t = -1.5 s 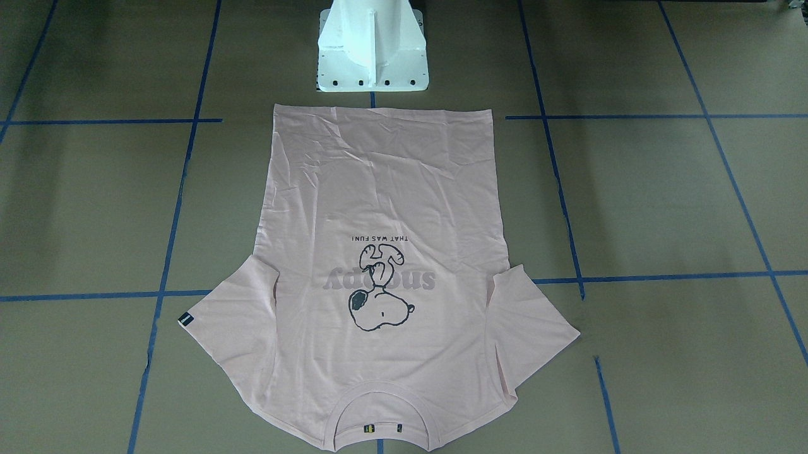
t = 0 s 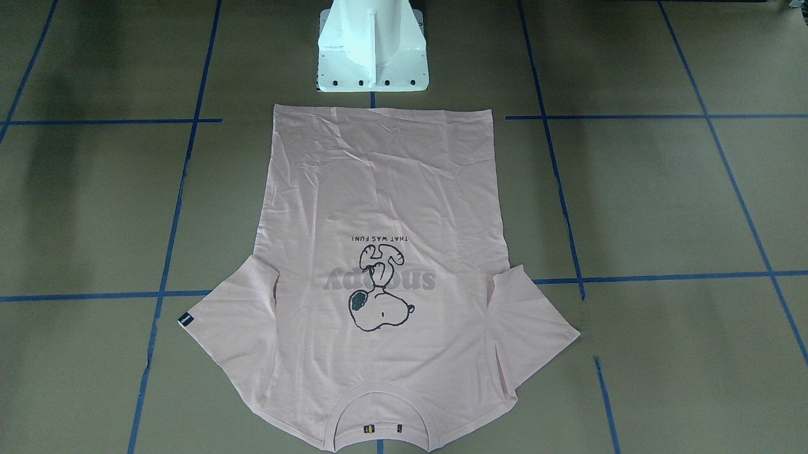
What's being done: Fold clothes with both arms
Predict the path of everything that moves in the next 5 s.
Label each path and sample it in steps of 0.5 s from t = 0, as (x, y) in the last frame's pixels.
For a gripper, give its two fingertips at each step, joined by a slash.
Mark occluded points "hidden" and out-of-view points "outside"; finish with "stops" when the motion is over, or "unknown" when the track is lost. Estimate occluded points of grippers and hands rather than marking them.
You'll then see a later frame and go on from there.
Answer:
robot's left gripper: outside outside outside outside outside outside outside outside outside outside outside/(803, 140)
robot's right gripper: outside (109, 287)/(55, 302) (202, 318)/(157, 317) (210, 331)/(173, 325) (200, 331)/(170, 325) (190, 330)/(176, 327) (190, 326)/(190, 326) (225, 322)/(225, 322) (266, 335)/(265, 335) (285, 349)/(284, 349) (329, 333)/(287, 324)

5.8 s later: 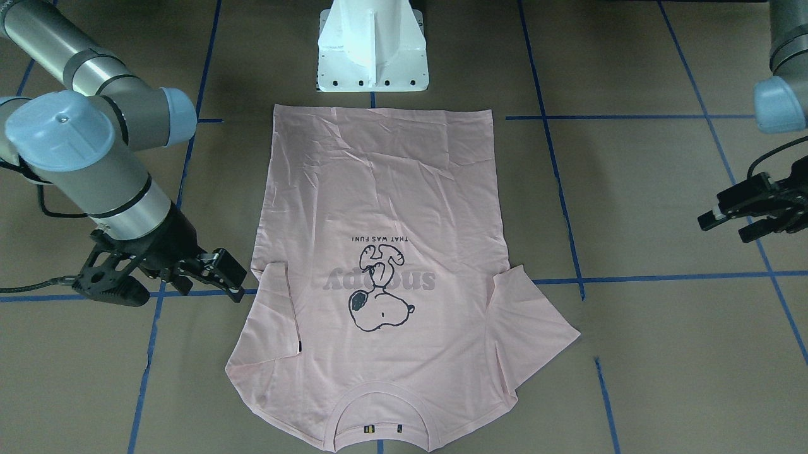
robot's left gripper: (740, 237)/(701, 225) (691, 285)/(646, 278) (622, 326)/(579, 321) (594, 329)/(562, 325) (584, 334)/(554, 329) (582, 340)/(561, 338) (537, 333)/(536, 333) (486, 337)/(485, 337) (479, 358)/(478, 358) (486, 351)/(474, 352) (504, 290)/(471, 286)
robot's right gripper: (240, 297)/(191, 291) (173, 299)/(125, 294) (149, 284)/(104, 282) (164, 278)/(119, 279) (171, 277)/(126, 279) (173, 278)/(127, 280) (179, 277)/(134, 280) (185, 277)/(139, 279) (187, 276)/(142, 279) (195, 274)/(149, 278) (271, 241)/(230, 240)

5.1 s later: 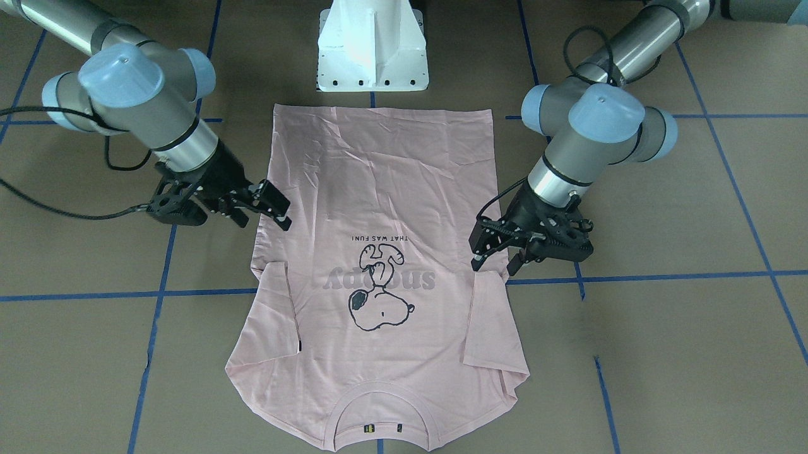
robot's left gripper: (507, 277)/(474, 273) (514, 252)/(482, 246) (520, 256)/(486, 250) (519, 256)/(484, 250) (518, 256)/(482, 249) (518, 256)/(482, 249) (518, 256)/(482, 249) (513, 239)/(478, 235) (504, 152)/(476, 153) (501, 113)/(477, 121) (501, 111)/(480, 119)
robot's right gripper: (286, 228)/(246, 226) (322, 146)/(290, 141) (303, 120)/(277, 111) (295, 116)/(271, 105) (293, 115)/(270, 105) (290, 112)/(271, 103) (278, 108)/(278, 108) (279, 104)/(279, 104) (278, 95)/(278, 95) stops

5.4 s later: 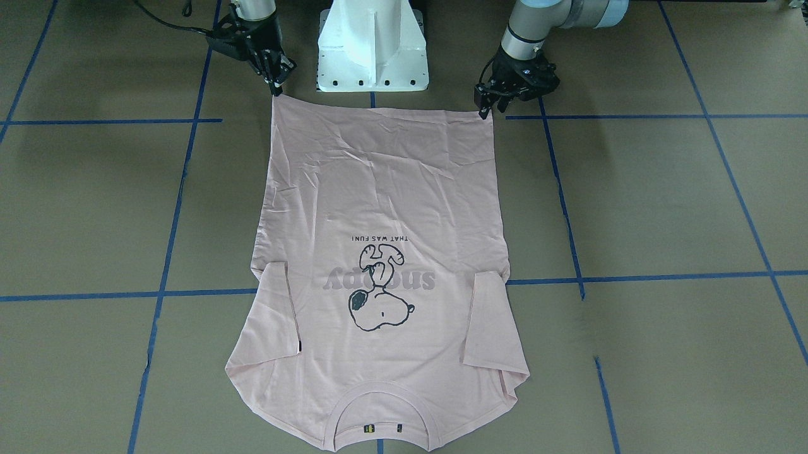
pink Snoopy T-shirt: (379, 281) (379, 281) (378, 278) (378, 274) (377, 278) (376, 282) (375, 291) (376, 305) (377, 310) stops
robot's left gripper: (499, 112)/(481, 118) (496, 114)/(484, 118) (490, 115)/(490, 115) (480, 101)/(480, 101) (465, 73)/(465, 73) (472, 134)/(472, 134) (512, 248)/(511, 248) (537, 295)/(537, 295) (534, 336)/(533, 336) (530, 354)/(530, 354) (525, 353)/(521, 355)
robot's right gripper: (278, 95)/(278, 95) (278, 95)/(278, 94) (278, 94)/(278, 94) (274, 87)/(274, 87) (266, 73)/(265, 73) (283, 143)/(283, 143) (250, 239)/(249, 239) (230, 302)/(230, 301) (235, 340)/(235, 340) (234, 353)/(234, 352) (245, 356)/(227, 349)

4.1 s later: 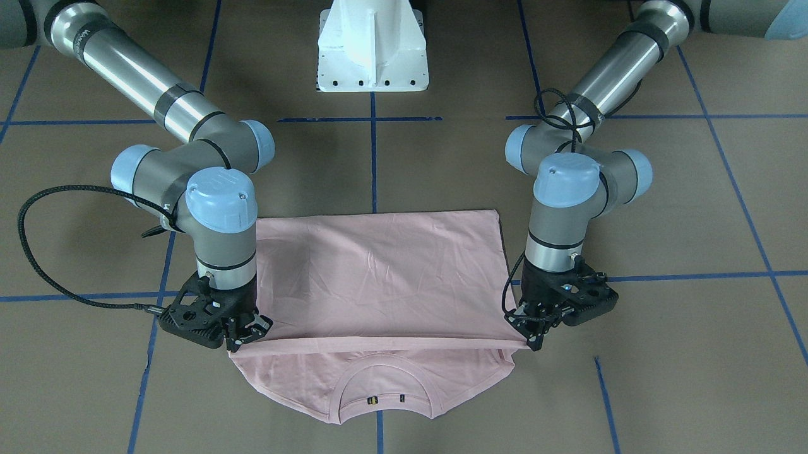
pink Snoopy T-shirt: (377, 311) (377, 311) (377, 311) (377, 311) (377, 311) (377, 311) (377, 311) (377, 311) (377, 311) (374, 306) (356, 281)
robot's left gripper: (534, 346)/(534, 346) (529, 354)/(528, 354) (526, 350)/(517, 353) (527, 317)/(510, 318) (550, 297)/(518, 295) (552, 295)/(521, 291) stops
robot's right gripper: (235, 347)/(235, 347) (234, 353)/(234, 353) (253, 355)/(224, 344) (266, 287)/(223, 275) (269, 237)/(234, 224) (265, 233)/(241, 218) (266, 226)/(245, 213) (270, 224)/(251, 212) (267, 226)/(250, 215) (258, 223)/(258, 222) (256, 195)/(255, 195)

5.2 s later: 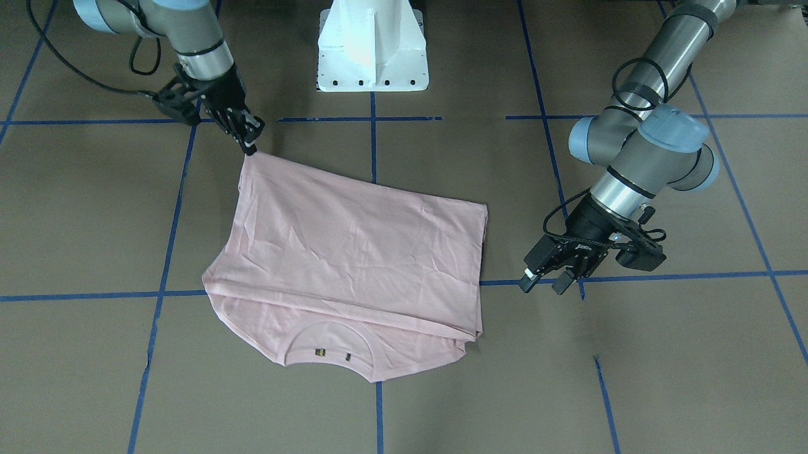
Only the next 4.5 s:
pink Snoopy T-shirt: (348, 270) (328, 236) (308, 202) (298, 185) (298, 185) (301, 186) (305, 187) (309, 188) (342, 220) (374, 250)
robot's left gripper: (554, 293)/(523, 290) (546, 288)/(515, 284) (497, 249)/(471, 248) (445, 174)/(416, 179) (447, 159)/(419, 168) (441, 157)/(419, 164) (431, 162)/(431, 162) (445, 170)/(444, 170) (472, 238)/(471, 239) (485, 346)/(483, 347)
robot's right gripper: (251, 151)/(251, 151) (241, 64)/(241, 64) (255, 68)/(234, 61) (268, 111)/(235, 100) (269, 127)/(234, 118) (272, 134)/(238, 125) (272, 139)/(238, 130) (271, 141)/(237, 131) (278, 138)/(245, 130) (290, 137)/(258, 131)

